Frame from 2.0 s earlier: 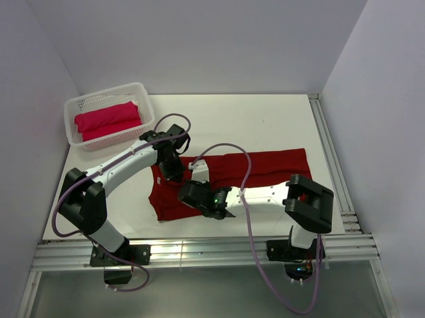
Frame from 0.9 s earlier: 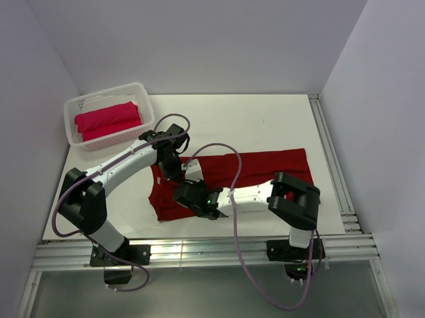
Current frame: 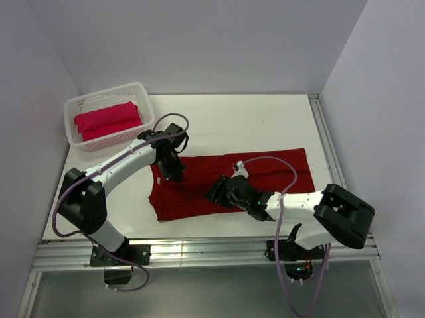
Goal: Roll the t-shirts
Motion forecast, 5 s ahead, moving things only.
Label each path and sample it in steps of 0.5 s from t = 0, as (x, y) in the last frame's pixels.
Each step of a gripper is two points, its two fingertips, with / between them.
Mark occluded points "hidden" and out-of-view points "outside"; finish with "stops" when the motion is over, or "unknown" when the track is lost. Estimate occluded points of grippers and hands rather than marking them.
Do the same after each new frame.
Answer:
robot's right gripper: (203, 195)/(211, 198) (194, 190)/(199, 196) (193, 188)/(197, 194) (192, 186)/(194, 189) (191, 185)/(194, 188) (196, 188)/(196, 188) (200, 181)/(200, 182) (197, 189)/(198, 191) (194, 185)/(198, 190) (193, 185)/(196, 188) (197, 186)/(197, 186)

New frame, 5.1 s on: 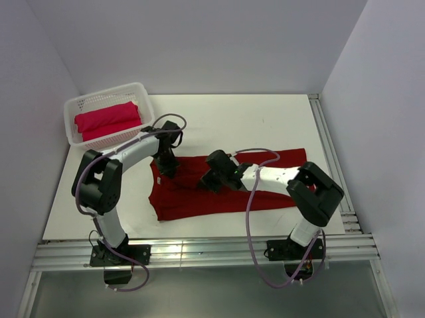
robot's left gripper: (172, 177)/(172, 177) (164, 181)/(179, 174) (161, 192)/(176, 186) (167, 187)/(178, 183) (162, 174)/(173, 169) (160, 170)/(166, 167) (152, 170)/(158, 167) (150, 166)/(165, 159) (147, 209)/(164, 198) (152, 206)/(164, 198) (159, 195)/(159, 195)
robot's right gripper: (198, 184)/(198, 184) (209, 193)/(209, 193) (216, 196)/(216, 196) (221, 193)/(222, 194) (221, 189)/(228, 193) (220, 188)/(226, 192) (218, 192)/(224, 195) (223, 179)/(230, 182) (283, 146)/(291, 154) (292, 150)/(298, 156) (300, 162)/(300, 162)

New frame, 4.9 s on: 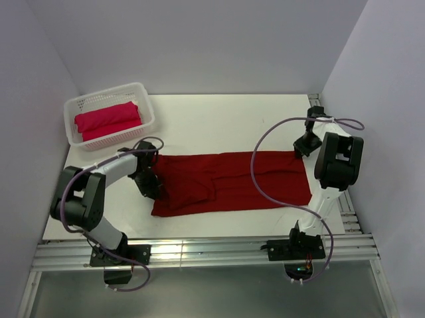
dark red t-shirt: (228, 183) (242, 172) (225, 170) (214, 174) (214, 174) (214, 174) (211, 166) (208, 158) stops
white plastic basket with rolled shirts: (109, 116) (109, 116) (109, 116) (109, 116) (109, 116) (109, 116) (109, 116) (109, 116) (106, 119) (102, 123) (102, 123)
robot's left gripper: (158, 199)/(158, 199) (181, 144)/(181, 144) (190, 119)/(190, 119) (187, 110)/(203, 106) (166, 105)/(184, 98) (178, 145)/(193, 136) (190, 137)/(193, 134) (187, 121)/(193, 116) (174, 137)/(186, 128) (165, 171)/(179, 164) (168, 206)/(183, 201)
robot's right gripper: (298, 158)/(298, 158) (290, 187)/(290, 187) (256, 218)/(256, 218) (240, 197)/(255, 205) (241, 144)/(251, 150) (237, 136)/(244, 141) (236, 138)/(236, 138) (236, 126)/(236, 126) (247, 134)/(252, 141) (240, 192)/(247, 197) (234, 211)/(241, 215)

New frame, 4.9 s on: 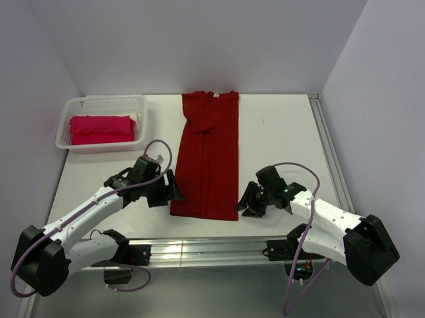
dark red t-shirt: (208, 157) (208, 157) (209, 160) (211, 162) (210, 159) (210, 154) (209, 151) (209, 149) stops
robot's left gripper: (167, 203)/(183, 197) (168, 213)/(181, 207) (178, 209)/(178, 209) (181, 218)/(181, 218) (184, 209)/(184, 209) (180, 201)/(180, 201) (181, 193)/(181, 193) (182, 188)/(182, 188) (183, 181)/(183, 181) (179, 170)/(186, 163) (173, 183)/(183, 174)
robot's right gripper: (235, 209)/(242, 214) (231, 216)/(236, 219) (234, 218)/(234, 218) (240, 224)/(240, 224) (240, 210)/(240, 210) (241, 201)/(241, 201) (240, 195)/(240, 195) (240, 188)/(240, 188) (239, 181)/(240, 181) (238, 166)/(241, 170) (240, 179)/(245, 184)

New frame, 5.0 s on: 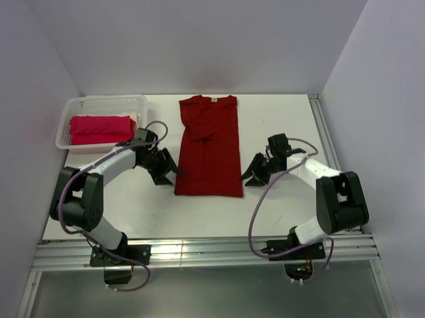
dark red t-shirt: (209, 147) (209, 147) (209, 150) (209, 150) (209, 150) (209, 150) (210, 152) (210, 157) stops
robot's left gripper: (173, 183)/(182, 175) (194, 185)/(203, 179) (185, 195)/(193, 188) (175, 187)/(191, 177) (173, 202)/(186, 191) (176, 197)/(181, 193) (179, 195)/(179, 195) (181, 212)/(181, 212) (181, 208)/(181, 208) (179, 201)/(179, 201) (178, 192)/(178, 192)
robot's right gripper: (240, 179)/(245, 184) (215, 186)/(216, 187) (234, 191)/(235, 191) (238, 188)/(245, 194) (235, 194)/(241, 201) (237, 195)/(238, 196) (238, 196)/(238, 196) (245, 211)/(245, 211) (248, 209)/(248, 209) (248, 199)/(248, 199) (246, 189)/(246, 189)

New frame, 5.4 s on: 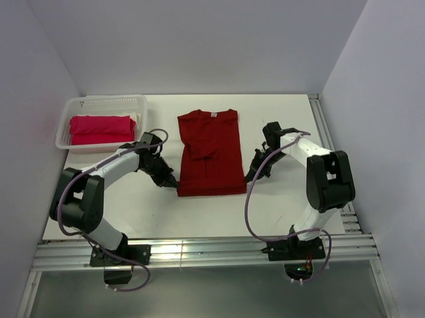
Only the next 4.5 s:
robot's left gripper: (179, 186)/(179, 186) (181, 179)/(181, 179) (181, 176)/(181, 176) (179, 172)/(183, 168) (179, 152)/(186, 145) (196, 170)/(197, 169) (187, 169)/(196, 165) (174, 188)/(187, 183) (169, 194)/(184, 187) (174, 187)/(186, 182)
robot's right gripper: (245, 182)/(245, 182) (245, 177)/(245, 177) (243, 170)/(243, 170) (241, 165)/(243, 167) (240, 152)/(241, 154) (227, 167)/(227, 167) (232, 169)/(232, 169) (237, 181)/(244, 188) (241, 182)/(249, 187) (237, 181)/(242, 184)

